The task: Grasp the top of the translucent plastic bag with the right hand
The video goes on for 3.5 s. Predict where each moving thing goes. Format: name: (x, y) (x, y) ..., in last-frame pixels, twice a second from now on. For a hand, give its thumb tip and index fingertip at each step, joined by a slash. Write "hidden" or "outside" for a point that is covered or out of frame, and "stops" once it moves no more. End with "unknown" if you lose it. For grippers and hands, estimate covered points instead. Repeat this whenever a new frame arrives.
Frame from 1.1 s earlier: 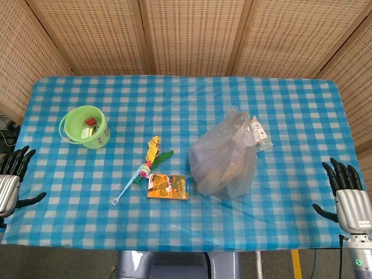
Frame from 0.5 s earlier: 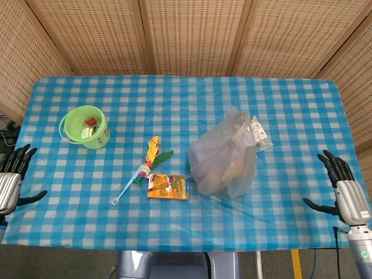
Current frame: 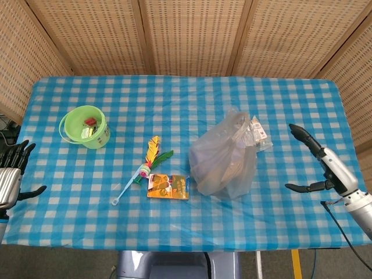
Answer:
translucent plastic bag: (224, 158) (224, 158) (223, 158) (221, 159) (217, 156) (215, 153) (214, 148) (149, 125)
right robot hand: (285, 185)/(290, 126) (255, 187)/(253, 131) (230, 175)/(217, 124) (209, 161)/(195, 116) (189, 146)/(182, 123) (182, 127)/(189, 119) (182, 105)/(188, 105) (149, 76)/(156, 74)

